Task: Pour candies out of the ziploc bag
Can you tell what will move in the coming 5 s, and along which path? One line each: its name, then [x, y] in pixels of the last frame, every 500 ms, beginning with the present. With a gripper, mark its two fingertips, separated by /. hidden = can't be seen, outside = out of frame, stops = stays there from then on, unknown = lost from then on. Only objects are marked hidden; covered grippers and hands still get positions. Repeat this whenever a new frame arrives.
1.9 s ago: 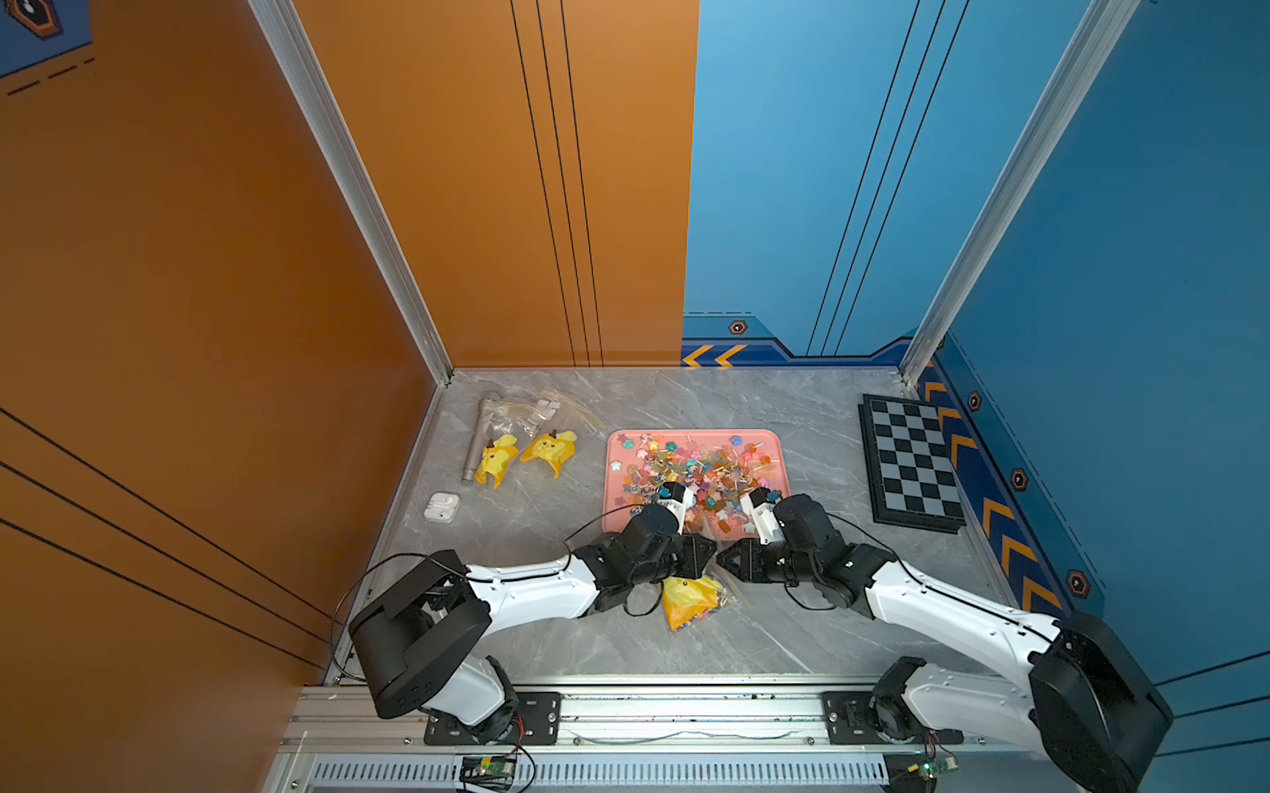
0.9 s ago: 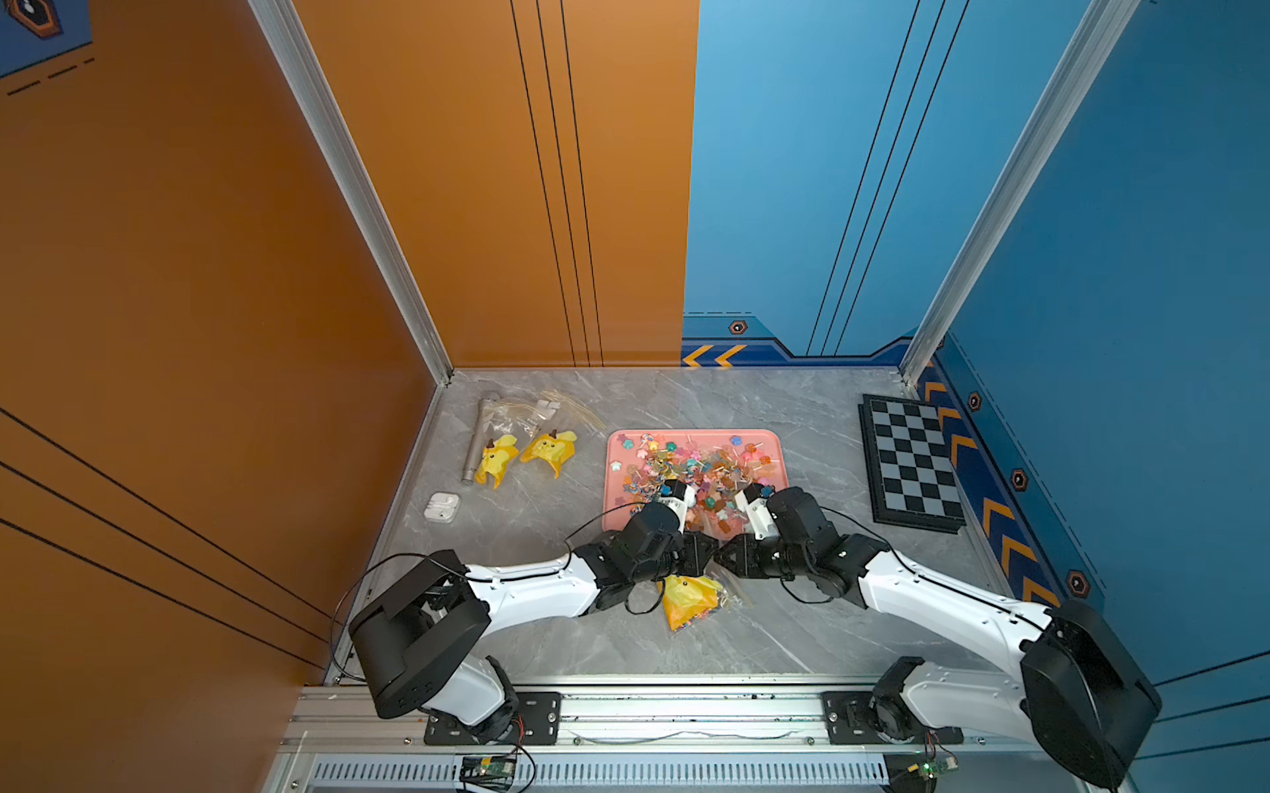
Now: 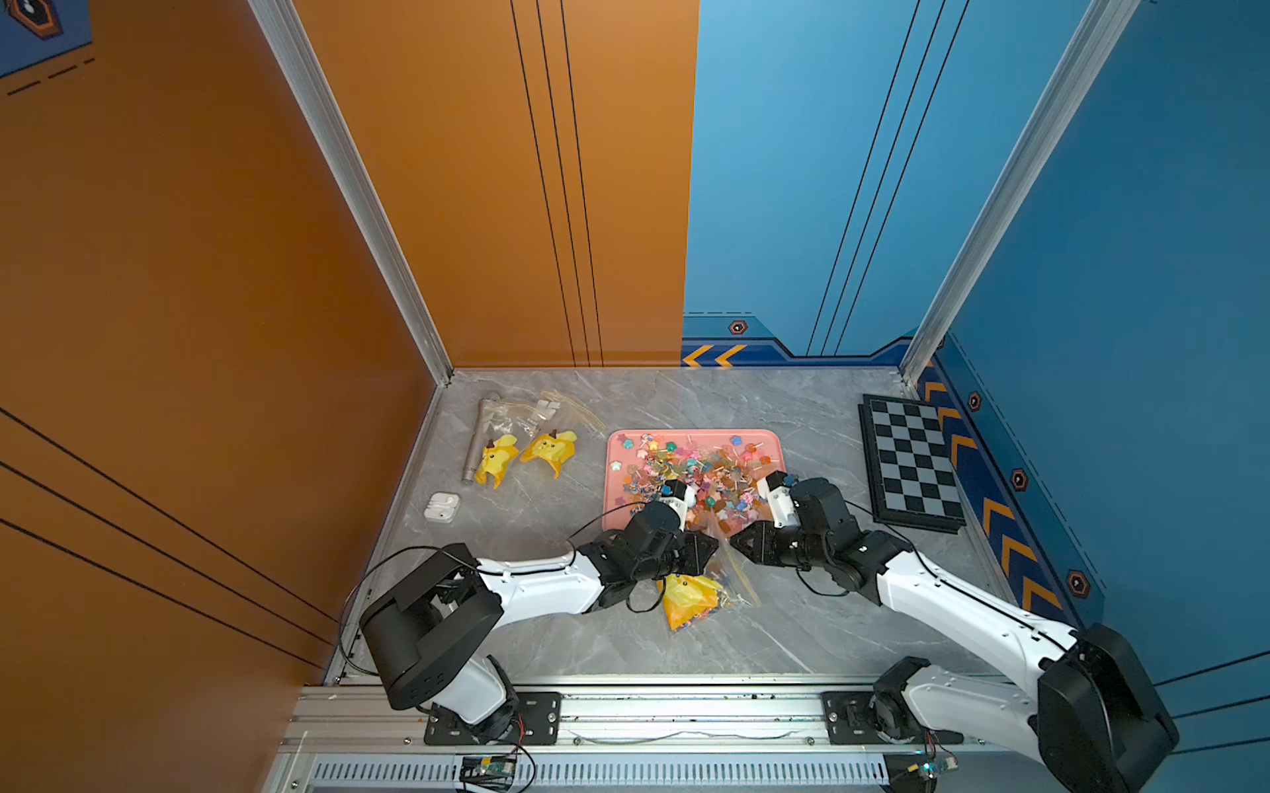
robot's left gripper: [712, 544]/[718, 544] [712, 544]/[718, 544] [712, 544]/[718, 544] [712, 543]/[717, 543] [703, 578]/[710, 579] [693, 583]/[700, 583] [664, 568]/[671, 568] stops
robot's right gripper: [731, 541]/[739, 543] [730, 544]/[737, 545] [730, 548]/[738, 549] [730, 547]/[737, 548] [735, 553]/[743, 554] [732, 570]/[740, 571] [728, 573]/[735, 574] [736, 557]/[744, 557] [729, 545]/[740, 545] stops

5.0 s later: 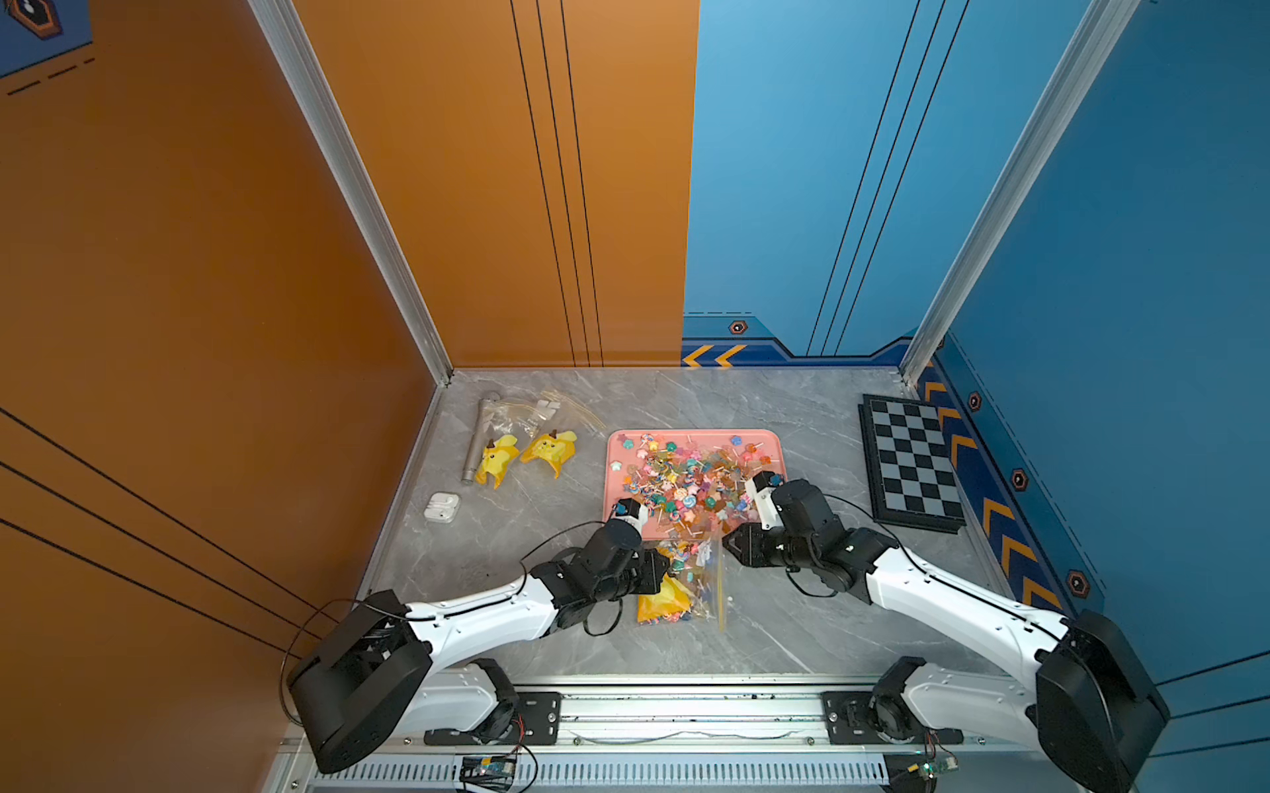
robot's left gripper: [663, 563]/[669, 563] [661, 563]/[668, 563] [661, 563]/[667, 563] [659, 563]/[666, 563] [656, 563]/[663, 563] [659, 559]/[665, 558] [667, 548]/[674, 548] [688, 551]/[696, 552] [707, 574]/[722, 578] stops
robot's right gripper: [723, 542]/[734, 542] [723, 539]/[734, 539] [723, 535]/[735, 535] [721, 541]/[732, 541] [719, 546]/[730, 546] [713, 556]/[723, 555] [712, 563]/[722, 562] stops

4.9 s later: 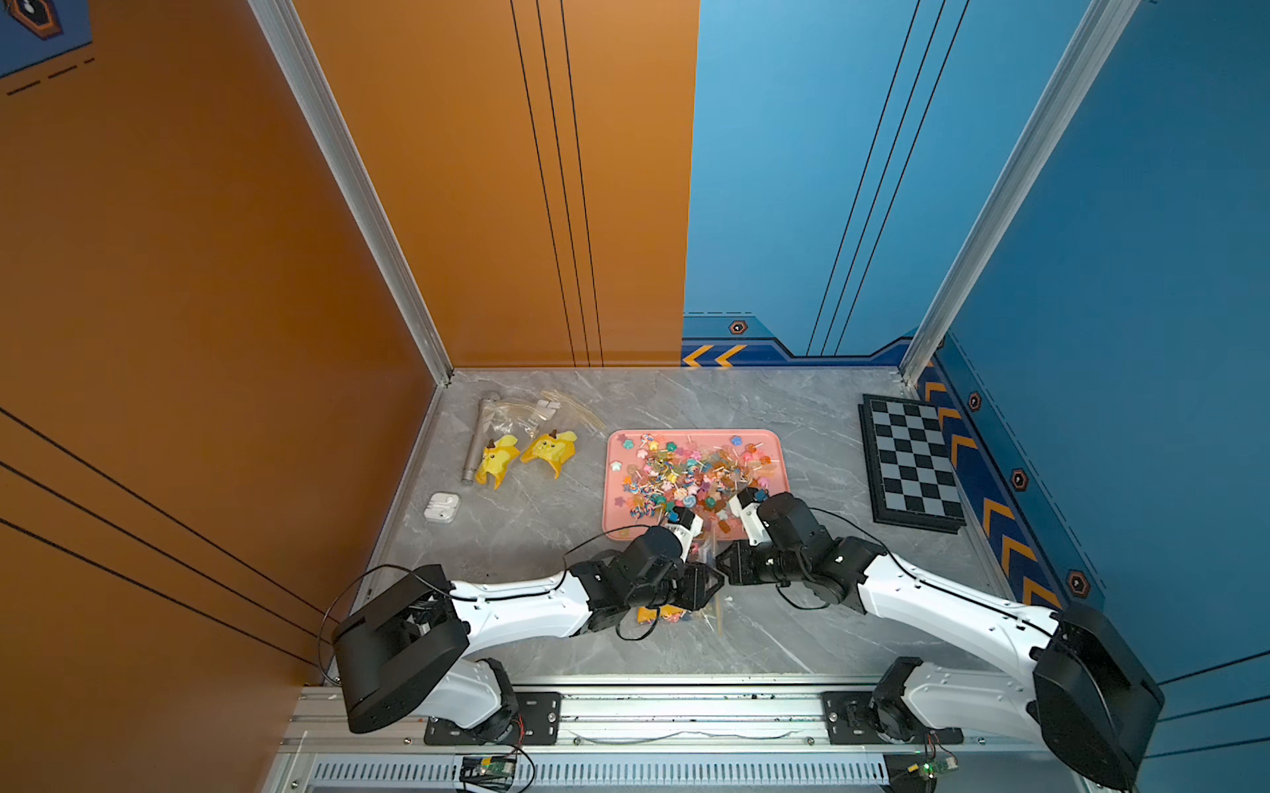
robot's left gripper: [710, 579]/[724, 582] [713, 579]/[717, 580] [713, 574]/[713, 574] [683, 557]/[684, 557] [682, 539]/[682, 539] [680, 540]/[681, 541] [671, 531]/[683, 535] [626, 543]/[647, 544] [620, 574]/[643, 569] [624, 583]/[646, 577] [636, 591]/[661, 584]
robot's right gripper: [714, 564]/[715, 564] [714, 564]/[715, 564] [716, 562]/[717, 562] [725, 569]/[726, 569] [733, 561]/[734, 561] [745, 560]/[745, 560] [756, 553]/[768, 553] [764, 549]/[785, 549] [740, 565]/[759, 568] [738, 558]/[739, 558] [737, 555]/[738, 555]

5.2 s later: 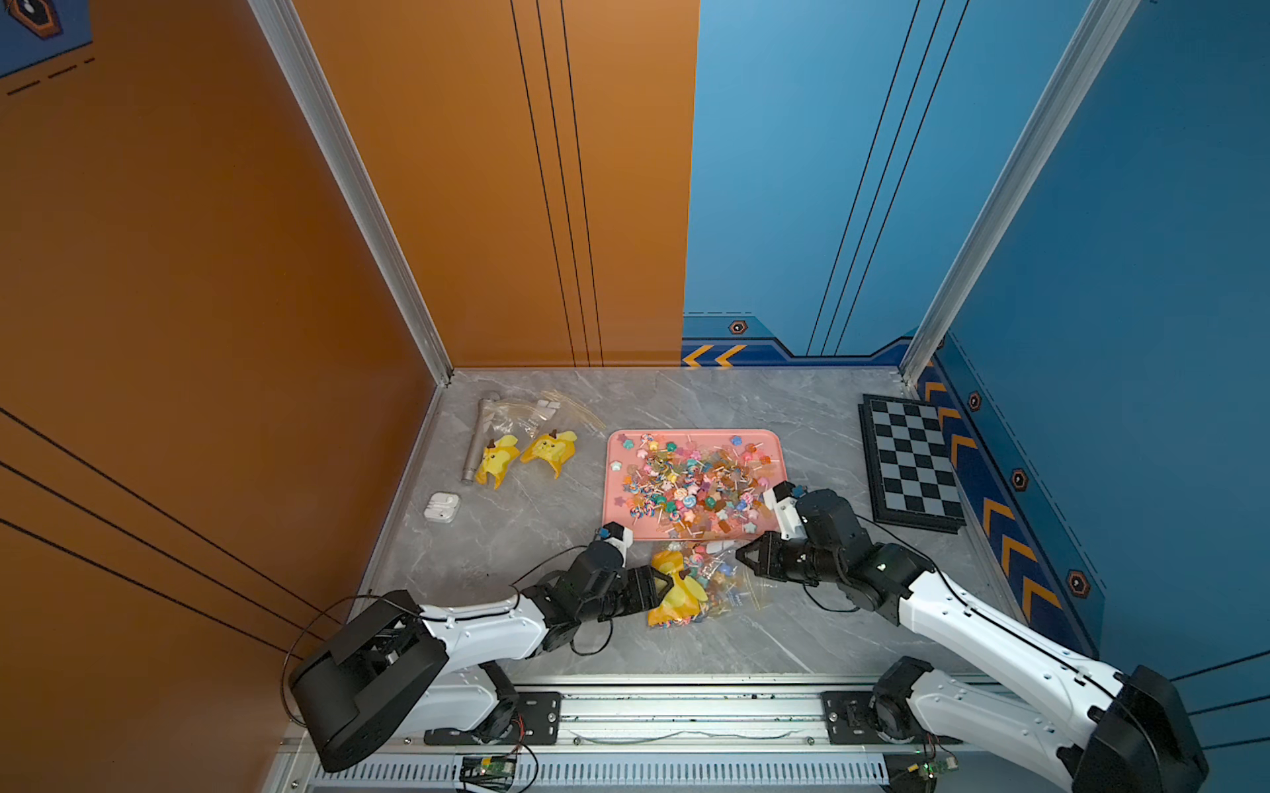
ziploc bag with yellow print: [701, 583] [702, 583] [702, 577] [696, 555] [693, 520] [687, 492] [677, 479] [658, 475] [634, 479] [618, 486] [614, 489]
robot's left gripper: [649, 590]/[672, 583] [661, 591]/[673, 588] [672, 580]/[673, 579] [664, 556]/[664, 556] [654, 521]/[654, 521] [649, 482]/[649, 482] [639, 472]/[639, 472] [620, 467]/[620, 467] [586, 462]/[586, 462] [573, 472]/[573, 472] [569, 480]/[569, 479]
robot's right gripper: [737, 555]/[738, 555] [736, 554]/[737, 555] [730, 539]/[730, 539] [723, 520]/[724, 520] [722, 487]/[723, 487] [722, 460]/[723, 460] [712, 454]/[713, 454] [694, 451]/[695, 451] [663, 455]/[663, 455] [648, 459]/[649, 460] [641, 457]/[642, 457]

